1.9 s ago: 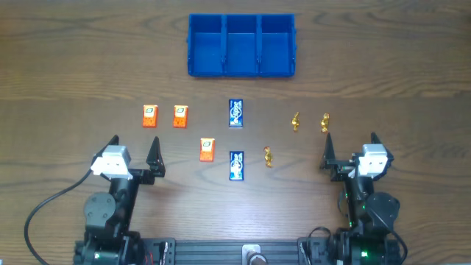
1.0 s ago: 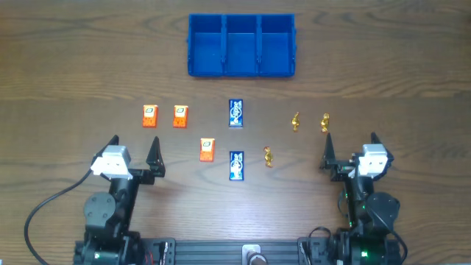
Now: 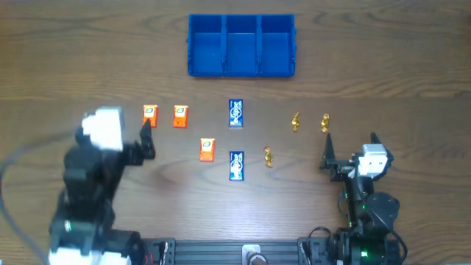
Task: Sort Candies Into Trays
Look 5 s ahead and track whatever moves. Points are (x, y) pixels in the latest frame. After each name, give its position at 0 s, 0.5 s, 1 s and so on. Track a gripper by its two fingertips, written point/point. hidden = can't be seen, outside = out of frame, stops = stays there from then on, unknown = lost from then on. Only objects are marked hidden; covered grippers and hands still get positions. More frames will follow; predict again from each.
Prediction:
orange Tic Tac box: (150, 116) hidden hidden hidden hidden hidden (205, 53) stops
robot's left gripper: (111, 111)/(154, 116) (131, 108)/(164, 109) (142, 108)/(167, 110) (150, 108)/(160, 108) (196, 4)/(210, 5) (209, 29)/(222, 29) (178, 26)/(216, 25) (165, 107)/(198, 105) (175, 112)/(196, 113) (183, 111)/(194, 112) (213, 20)/(225, 20)

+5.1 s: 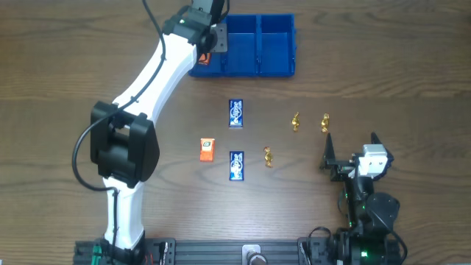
orange Tic Tac box: (207, 149) (207, 149) (207, 149) hidden hidden hidden hidden hidden (205, 60) stops
robot's left gripper: (211, 32)/(223, 32) (193, 32)/(226, 31) (197, 142)/(230, 144) (203, 147)/(225, 147) (209, 138)/(221, 138) (193, 18)/(206, 17) (203, 30)/(215, 29) (148, 6)/(193, 3) (91, 117)/(133, 115) (111, 133)/(149, 132) (111, 133)/(149, 133)

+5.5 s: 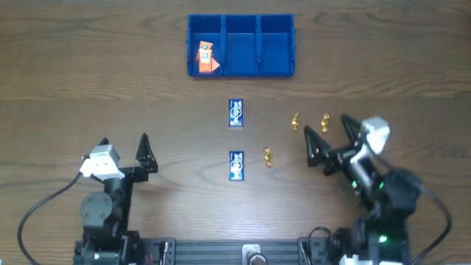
blue Eclipse mint tin: (236, 166) (236, 166) (236, 166) (235, 162) (236, 133) (241, 73) hidden (232, 55) stops
robot's right gripper: (305, 125)/(338, 112) (228, 146)/(260, 141) (223, 167)/(256, 164) (231, 164)/(241, 164) (233, 74)/(245, 75) (239, 31)/(250, 31) (228, 34)/(254, 32) (225, 97)/(252, 94) (228, 117)/(243, 117) (231, 60)/(243, 60) (240, 34)/(250, 34)

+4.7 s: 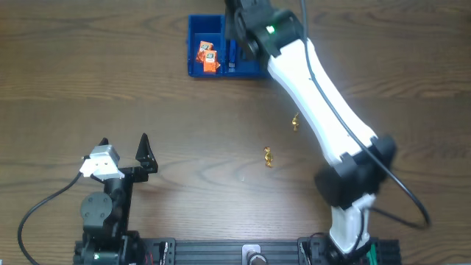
gold-wrapped candy: (269, 157) (269, 157) (269, 157) (269, 157) hidden hidden hidden (280, 52) stops
robot's right gripper: (241, 14)/(253, 16) (239, 33)/(250, 33) (244, 39)/(275, 37) (260, 150)/(287, 149) (260, 158)/(276, 158) (267, 155)/(271, 155) (281, 21)/(285, 22) (271, 32)/(286, 32) (289, 83)/(308, 83) (286, 121)/(303, 122) (289, 120)/(300, 121)

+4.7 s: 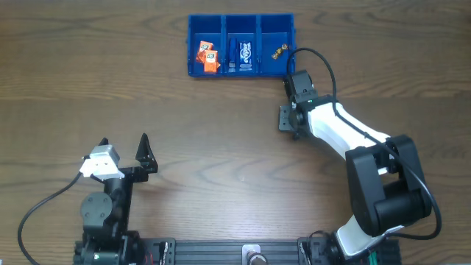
robot's right gripper: (286, 119)/(301, 120) (292, 120)/(302, 121) (287, 111)/(291, 111) (277, 24)/(282, 24) (270, 36)/(285, 35) (309, 53)/(331, 55) (318, 117)/(335, 120) (320, 120)/(328, 122) (306, 78)/(312, 79) (276, 36)/(281, 36) (272, 25)/(310, 24)

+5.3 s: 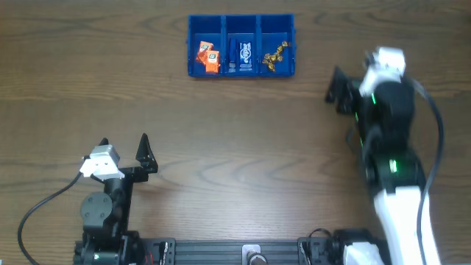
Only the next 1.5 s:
robot's right gripper: (339, 70)/(382, 76) (322, 133)/(360, 130) (320, 136)/(357, 132) (319, 137)/(358, 131)

